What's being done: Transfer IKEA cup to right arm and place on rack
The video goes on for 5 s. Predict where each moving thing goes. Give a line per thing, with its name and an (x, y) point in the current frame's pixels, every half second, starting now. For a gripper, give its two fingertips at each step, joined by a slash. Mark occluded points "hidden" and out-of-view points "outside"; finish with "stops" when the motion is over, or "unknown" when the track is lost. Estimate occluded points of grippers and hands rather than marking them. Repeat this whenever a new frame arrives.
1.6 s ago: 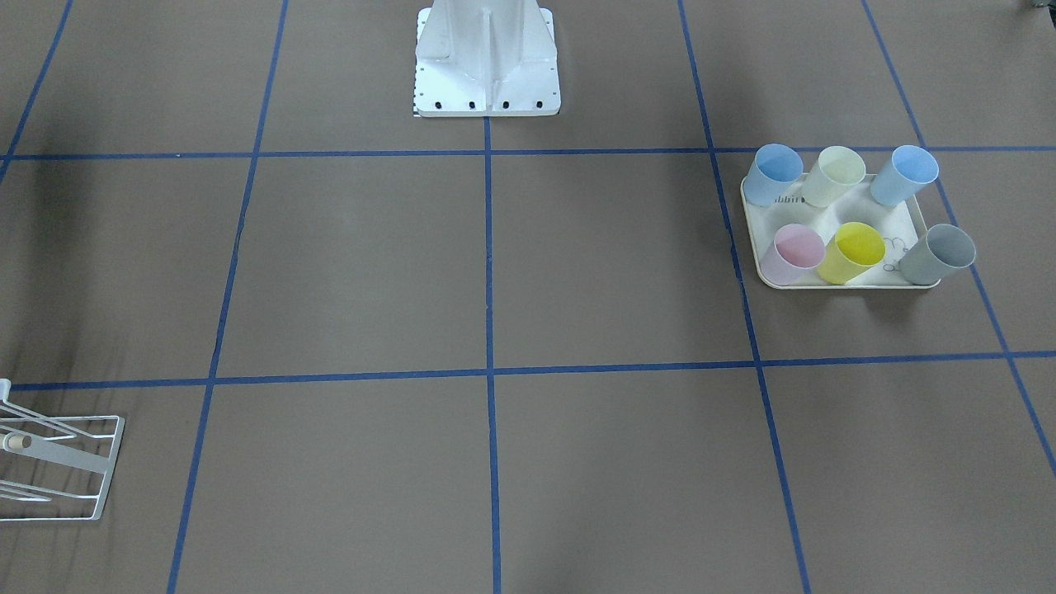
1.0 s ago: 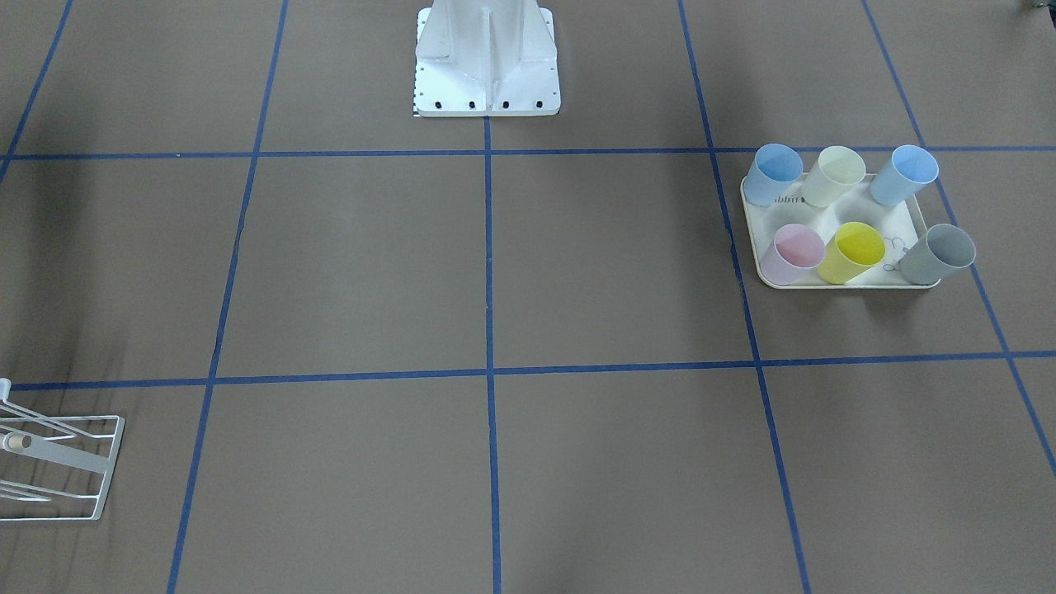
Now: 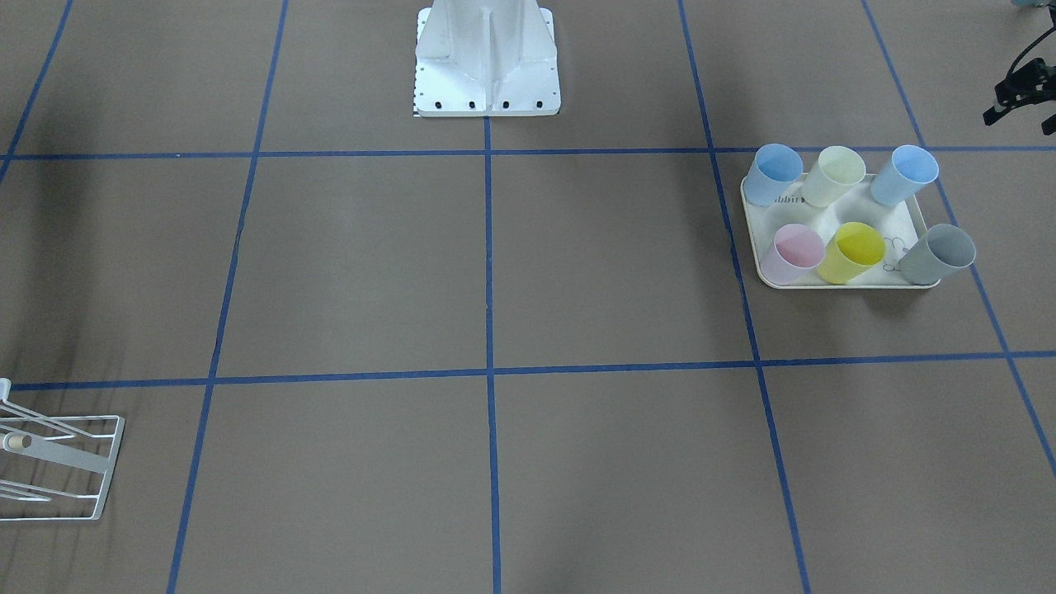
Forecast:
light blue cup: (903, 175) (903, 175) (903, 175) (902, 175) (906, 170) (925, 154) (913, 163) (875, 192) (776, 205) (628, 206) (551, 185)
robot's left gripper: (1043, 131)/(989, 122) (999, 151)/(949, 142) (976, 169)/(927, 163) (960, 174)/(915, 168) (930, 174)/(923, 173) (938, 150)/(937, 150) (966, 150)/(964, 150) (925, 176)/(924, 177) (780, 196)/(779, 196) (613, 201)/(613, 201) (547, 176)/(548, 176)
robot's right gripper: outside outside outside outside outside outside outside (108, 255)/(45, 276) (224, 225)/(174, 248) (335, 173)/(291, 201) (432, 114)/(393, 148)

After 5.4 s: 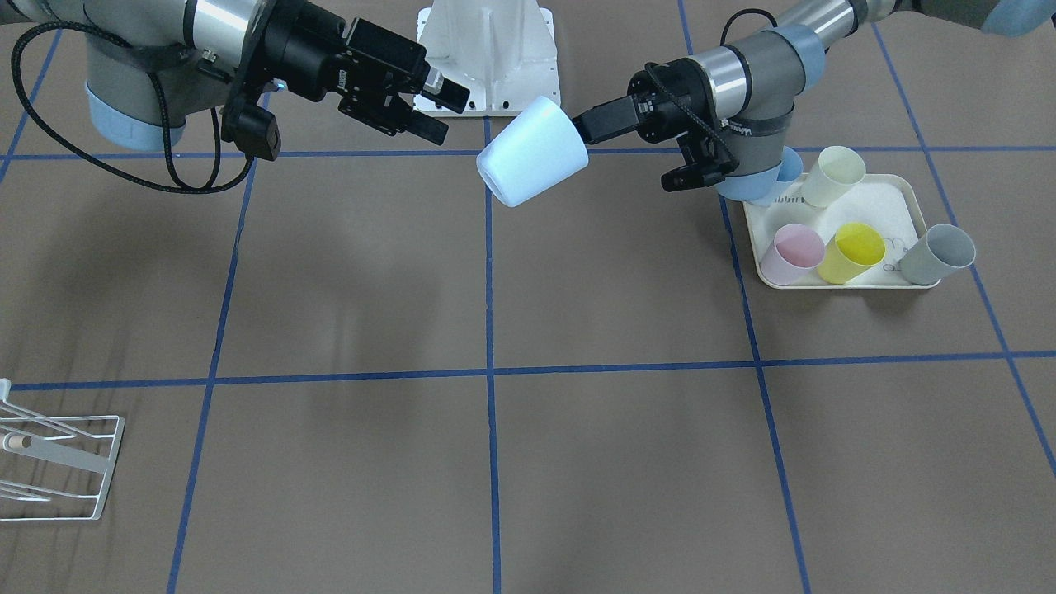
light blue cup: (533, 152) (519, 138) (504, 124) (491, 112) (488, 107) (373, 193) (257, 280) (129, 339) (28, 372) (14, 369) (0, 366)
robot's left gripper: (532, 146)/(533, 146) (513, 125)/(513, 124) (498, 115)/(499, 114) (491, 106)/(492, 106) (485, 105)/(489, 102) (502, 119)/(527, 99) (546, 176)/(565, 140) (585, 248)/(578, 218) (600, 273)/(578, 246) (604, 277)/(580, 251) (609, 277)/(586, 250)
robot's right gripper: (467, 102)/(446, 134) (476, 111)/(463, 138) (479, 113)/(467, 139) (481, 117)/(470, 140) (482, 115)/(475, 133) (422, 129)/(423, 148) (254, 268)/(257, 282) (105, 353)/(80, 363) outside outside outside

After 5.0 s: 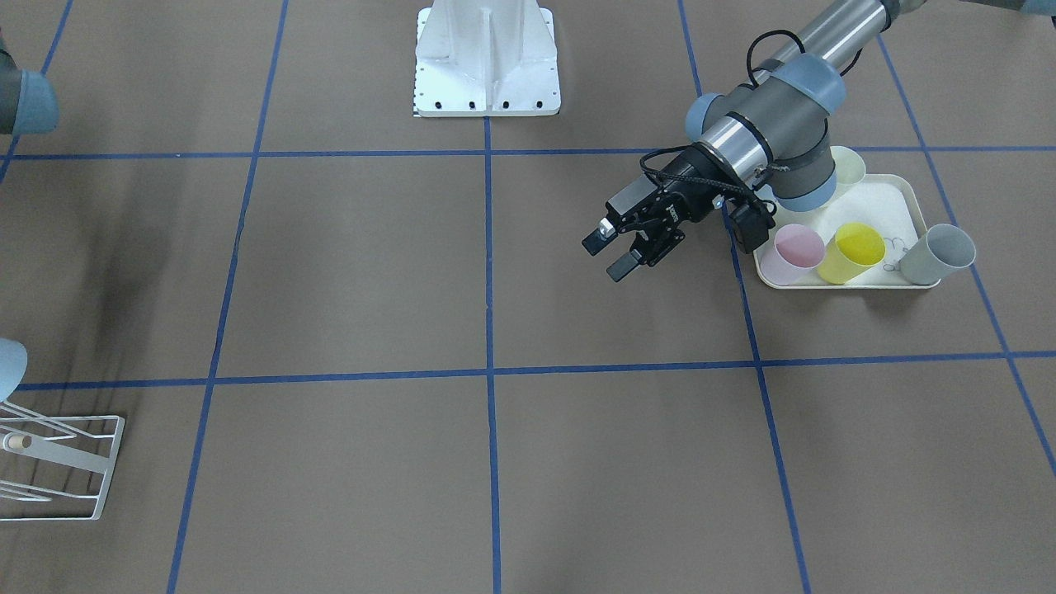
light blue cup: (0, 366) (14, 380) (28, 393) (39, 404) stops
robot's left gripper: (609, 277)/(586, 250) (612, 277)/(589, 251) (648, 294)/(628, 269) (832, 320)/(811, 299) (945, 284)/(914, 268) (1015, 272)/(972, 257) outside/(1032, 273) outside/(1015, 244) (1013, 237)/(962, 231) (993, 243)/(947, 237) (968, 254)/(950, 252)
robot's right gripper: outside outside (1, 380)/outside (20, 379)/outside (55, 361)/outside (118, 341)/(55, 355) (142, 336)/(81, 351) (158, 325)/(97, 343) (174, 315)/(115, 335) (180, 314)/(121, 334) (183, 313)/(124, 333)

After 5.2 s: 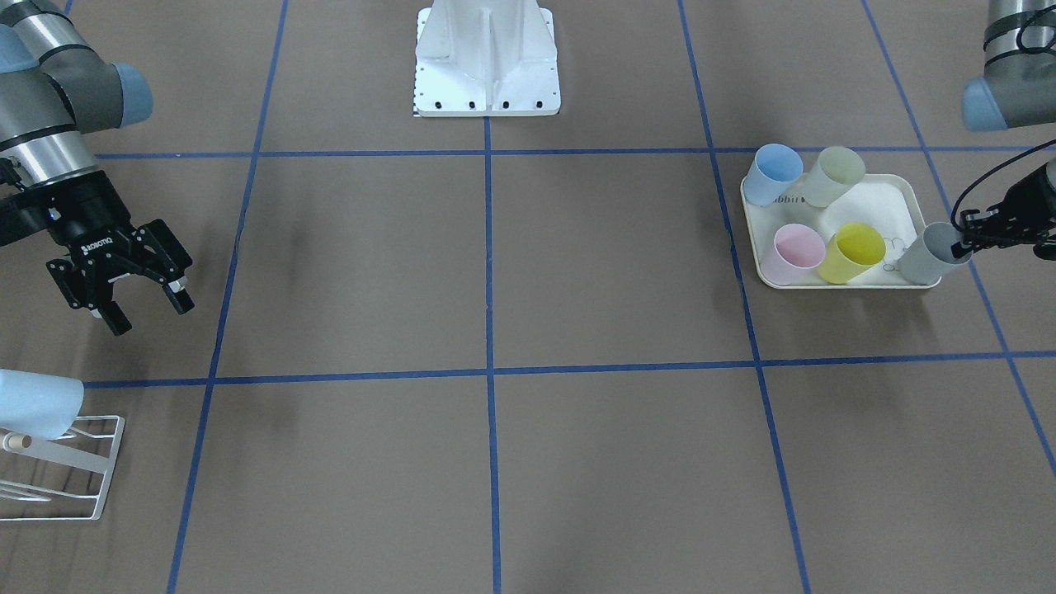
grey cup: (934, 254) (936, 235) (938, 217) (813, 204) (637, 194) (531, 163) (496, 139) (469, 118) (456, 107) (454, 103) (452, 99)
robot's left gripper: (964, 254)/(950, 252) (981, 226)/(979, 226) (978, 214)/(977, 214) (847, 208)/(846, 208) (646, 208)/(646, 207) (540, 168)/(540, 167) (499, 141)/(500, 140) (470, 122)/(471, 121) (461, 115)/(461, 114) (459, 112)/(459, 111) (460, 116)/(462, 103)
robot's right gripper: (185, 313)/(126, 333) (195, 311)/(136, 332) (236, 297)/(181, 320) (315, 235)/(272, 266) (369, 182)/(338, 220) (392, 123)/(377, 166) (402, 88)/(403, 128) (424, 105)/(424, 139) (433, 106)/(432, 140) (442, 106)/(439, 137) (446, 111)/(444, 135)

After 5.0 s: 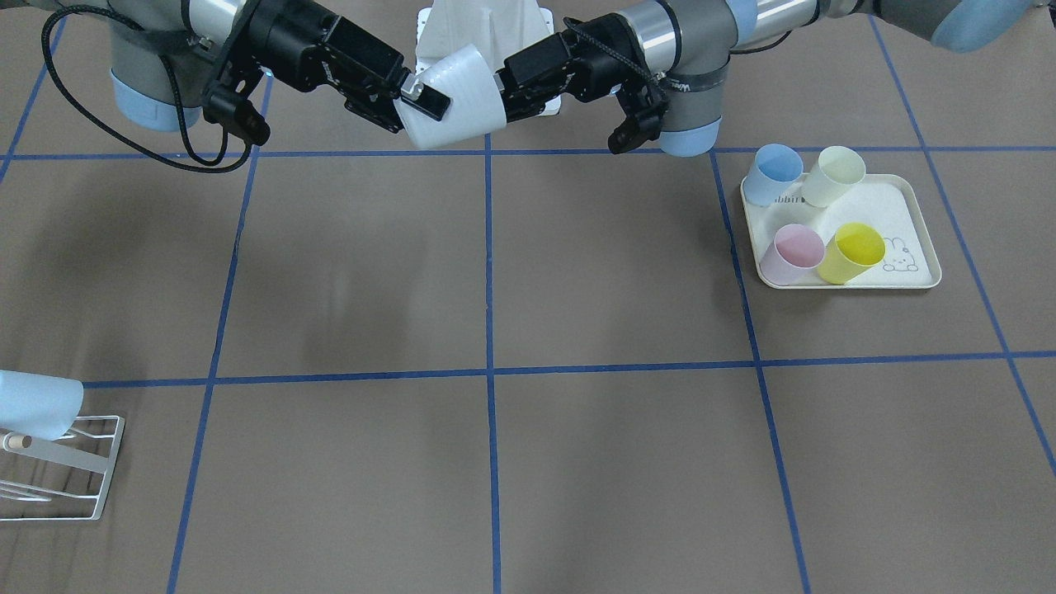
grey cup: (452, 99) (326, 171) (236, 223) hidden hidden hidden hidden hidden hidden hidden hidden
robot's left gripper: (460, 116)/(462, 103) (506, 153)/(511, 116) (558, 210)/(558, 172) (653, 275)/(636, 247) (696, 296)/(671, 273) (696, 297)/(671, 274) (695, 295)/(669, 272) (695, 294)/(669, 270) (694, 293)/(669, 269) (707, 293)/(681, 270) (826, 296)/(794, 272)
robot's right gripper: (446, 111)/(444, 135) (376, 155)/(370, 182) (172, 253)/(151, 274) (7, 304)/outside outside outside outside outside outside outside outside

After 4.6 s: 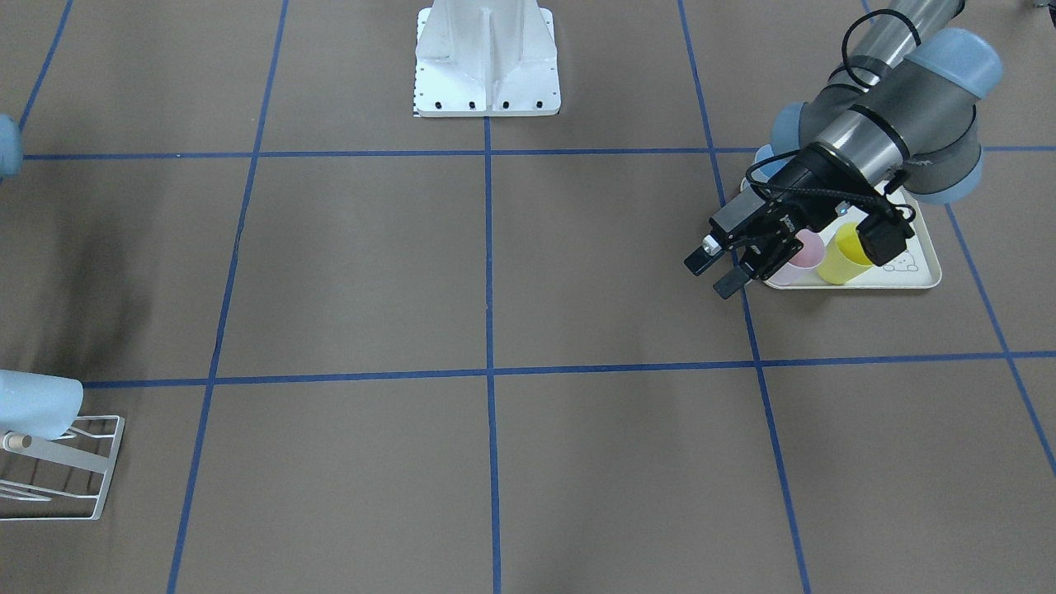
yellow cup: (851, 252) (851, 252) (851, 252) (851, 252) (851, 252) (851, 247) (851, 239) (910, 228) (769, 205) (591, 179) (500, 155)
robot's left gripper: (717, 293)/(690, 270) (848, 297)/(814, 272) (918, 300)/(868, 278) (932, 272)/(879, 258) (917, 254)/(867, 243) (892, 252)/(851, 243) (872, 243)/(871, 242) (938, 226)/(937, 226) (840, 220)/(839, 220) (604, 192)/(603, 191) (505, 146)/(504, 145)
robot's right gripper: outside (11, 367)/outside (90, 327)/(25, 336) (123, 314)/(60, 325) (131, 311)/(69, 321) (131, 310)/(70, 320) (132, 309)/(70, 319) (142, 305)/(81, 317) (220, 268)/(167, 284) (326, 191)/(293, 217) (372, 117)/(360, 151)

